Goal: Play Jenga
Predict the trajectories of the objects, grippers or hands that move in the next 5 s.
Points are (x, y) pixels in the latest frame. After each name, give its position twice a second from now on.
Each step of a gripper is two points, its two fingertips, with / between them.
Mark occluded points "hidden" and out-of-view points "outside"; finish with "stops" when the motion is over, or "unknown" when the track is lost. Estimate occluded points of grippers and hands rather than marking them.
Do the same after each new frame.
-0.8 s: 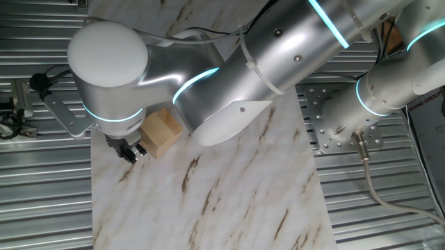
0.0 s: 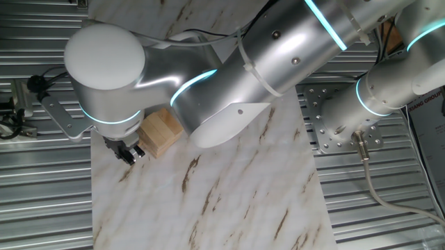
wooden Jenga block: (138, 139) (137, 140) (136, 141) (135, 143) (133, 144) (131, 146) (130, 147) (126, 150) (121, 154) (117, 159) (117, 160)
gripper: (125, 157)/(119, 151) (124, 158)/(118, 152) (124, 160)/(118, 154) (122, 161)/(116, 155) (121, 162)/(115, 156) (120, 163)/(114, 157) (118, 164)/(112, 158) (116, 165)/(110, 159) (110, 170)/(105, 164) (105, 177)/(99, 170) (106, 176)/(100, 170)

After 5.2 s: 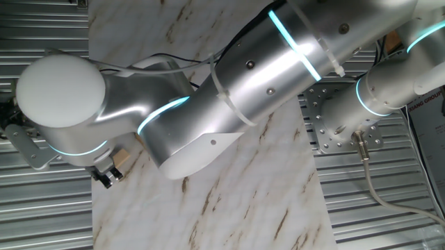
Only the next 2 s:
gripper: (105, 177)/(100, 170) (106, 177)/(100, 170) (108, 179)/(98, 168) (115, 186)/(90, 159) (115, 186)/(91, 159)

